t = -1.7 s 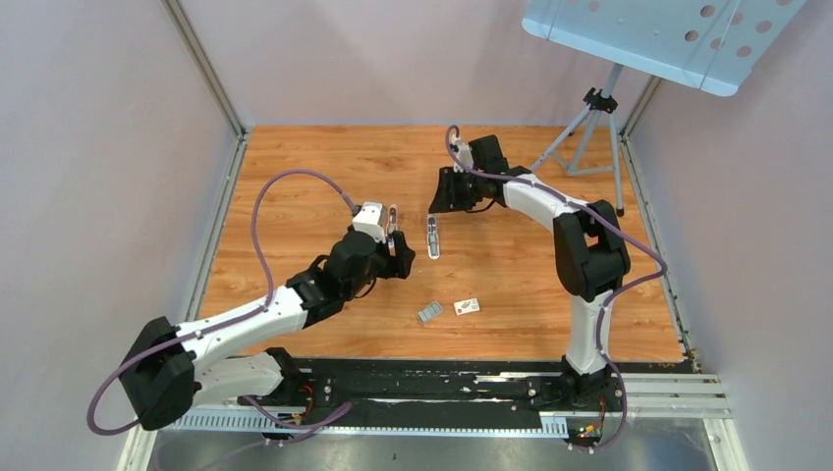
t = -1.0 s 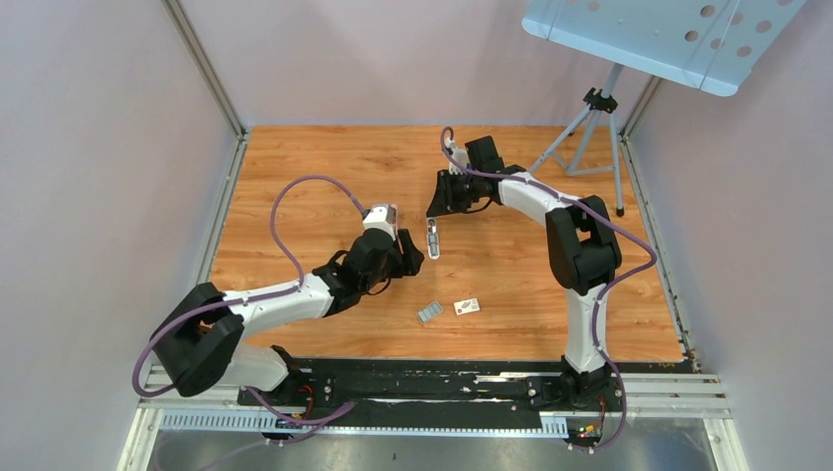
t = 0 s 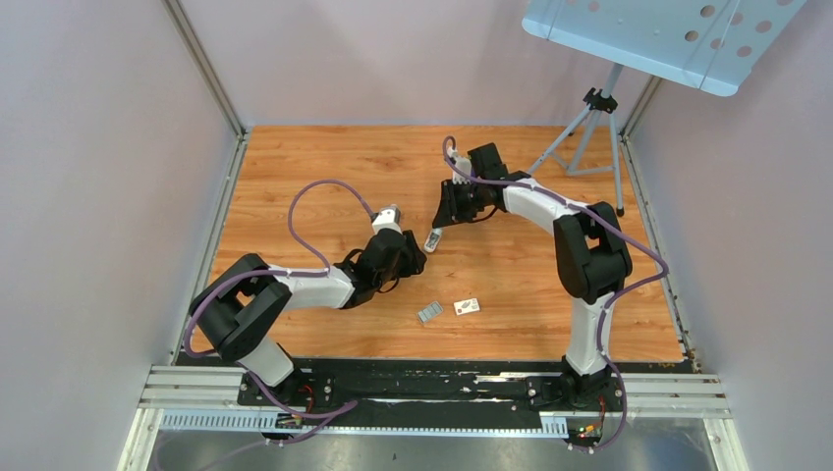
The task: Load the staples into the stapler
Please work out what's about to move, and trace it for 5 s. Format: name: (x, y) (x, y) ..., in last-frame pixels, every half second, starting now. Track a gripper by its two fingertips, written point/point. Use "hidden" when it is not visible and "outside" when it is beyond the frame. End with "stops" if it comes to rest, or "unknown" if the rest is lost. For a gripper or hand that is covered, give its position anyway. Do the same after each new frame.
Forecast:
robot's left gripper: (410, 257)/(425, 255) (407, 257)/(421, 255) (406, 245)/(422, 243) (412, 247)/(427, 246) (415, 253)/(428, 252) (414, 255)/(427, 254) (389, 238)/(417, 238) (350, 254)/(386, 255) (380, 293)/(393, 293) (399, 299)/(409, 298) (408, 312)/(417, 311)
robot's right gripper: (433, 226)/(437, 225) (438, 236)/(442, 236) (436, 239)/(443, 238) (436, 243)/(442, 243) (435, 242)/(441, 242) (435, 244)/(440, 244) (439, 246)/(456, 244) (439, 280)/(453, 274) (431, 289)/(437, 286) (428, 298)/(435, 295) (429, 304)/(435, 301)

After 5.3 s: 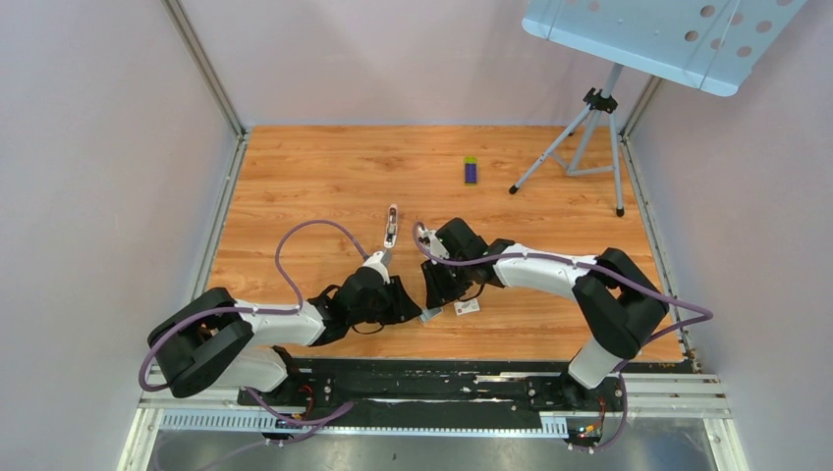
robot's left gripper: (413, 311)/(421, 310) (413, 311)/(419, 311) (416, 310)/(421, 310) (418, 309)/(421, 309) (417, 308)/(418, 308) (416, 307)/(419, 307) (416, 310)/(418, 310) (418, 309)/(420, 309) (419, 309)/(421, 309) (416, 310)/(418, 310) (398, 293)/(408, 292)

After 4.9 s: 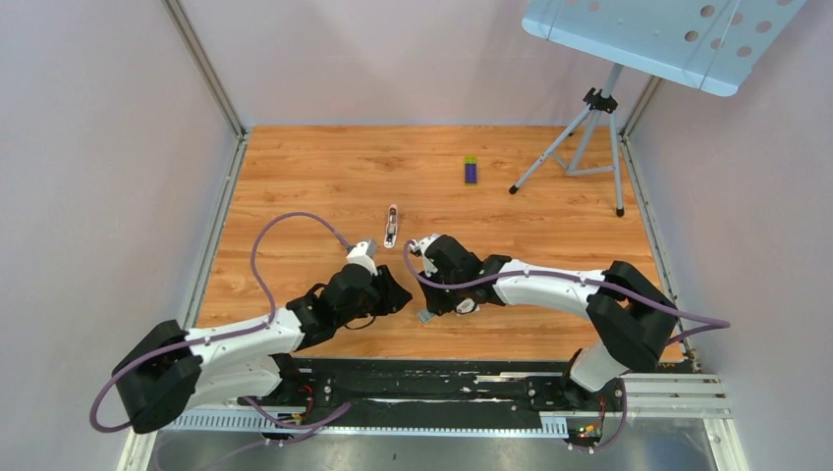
robot's left gripper: (402, 295)/(411, 294) (377, 297)/(389, 295) (375, 297)/(386, 295) (368, 296)/(381, 293) (357, 261)/(370, 257) (358, 256)/(370, 252) (373, 252)/(382, 249) (387, 250)/(394, 248) (380, 240)/(394, 237) (383, 235)/(394, 234) (389, 237)/(394, 237)
robot's right gripper: (428, 309)/(434, 305) (424, 309)/(429, 304) (424, 313)/(430, 308) (427, 310)/(431, 307) (427, 305)/(431, 302) (429, 302)/(433, 298) (432, 299)/(436, 296) (430, 302)/(435, 297) (429, 301)/(436, 295) (436, 300)/(443, 294) (442, 298)/(449, 292)

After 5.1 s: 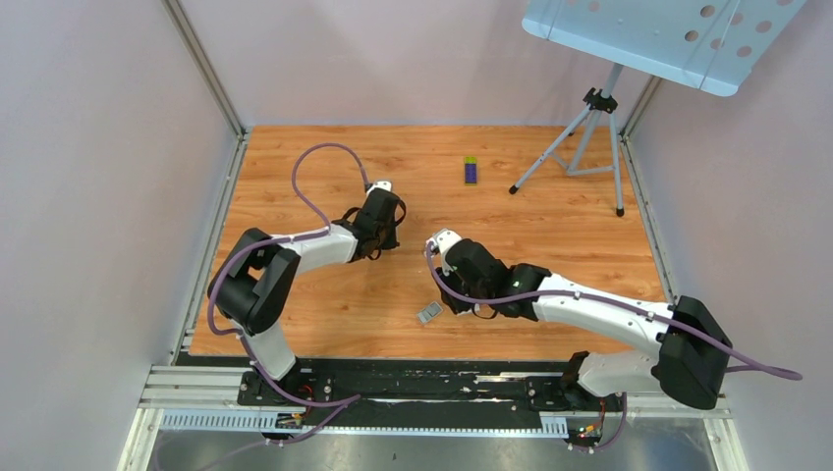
robot's left gripper: (388, 238)/(392, 238) (379, 259)/(383, 258) (382, 272)/(396, 269) (345, 249)/(380, 240) (322, 254)/(359, 257) (328, 261)/(363, 272) (323, 259)/(359, 270) (319, 258)/(355, 269) (309, 257)/(347, 266) (291, 255)/(330, 261) (292, 256)/(330, 261)
robot's right gripper: (443, 298)/(450, 292) (449, 298)/(456, 292) (446, 301)/(453, 295) (438, 308)/(445, 303) (428, 306)/(436, 301) (424, 309)/(432, 303) (427, 310)/(433, 306) (430, 309)/(434, 306) (414, 289)/(419, 286) (388, 272)/(393, 270) (382, 268)/(387, 266)

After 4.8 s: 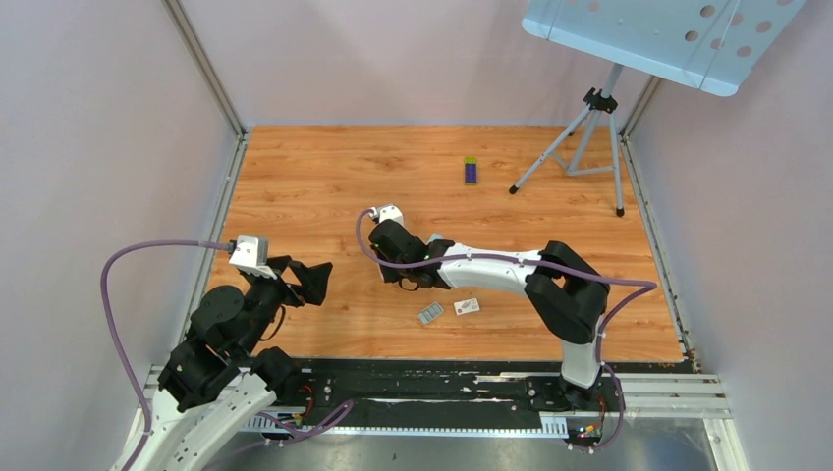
robot's right gripper: (382, 269)/(387, 267) (382, 267)/(387, 265) (380, 263)/(385, 261) (381, 263)/(386, 261) (381, 265)/(386, 263) (382, 265)/(387, 263) (382, 265)/(387, 263) (382, 265)/(388, 263) (380, 260)/(389, 257) (382, 260)/(395, 256) (384, 257)/(397, 252)

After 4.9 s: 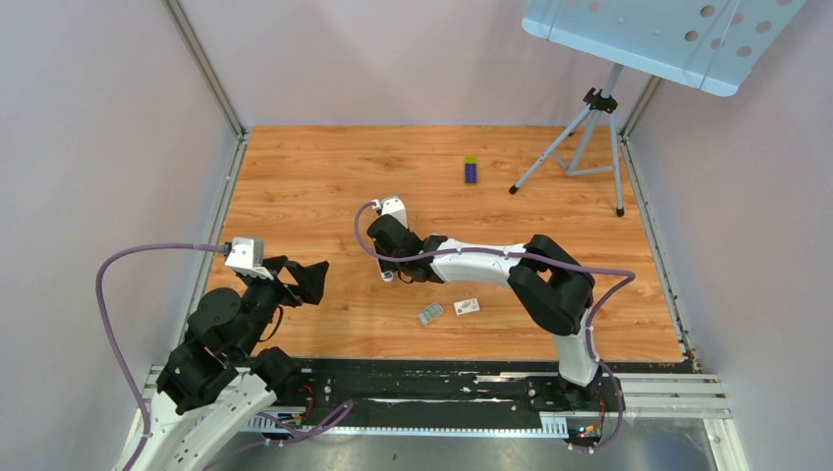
robot's left gripper: (287, 255)/(326, 260) (287, 256)/(326, 260) (287, 256)/(326, 260) (285, 256)/(324, 259) (311, 259)/(348, 256) (340, 241)/(362, 233) (352, 239)/(365, 231) (364, 241)/(373, 236) (373, 239)/(380, 235) (373, 249)/(379, 245) (372, 252)/(379, 248)

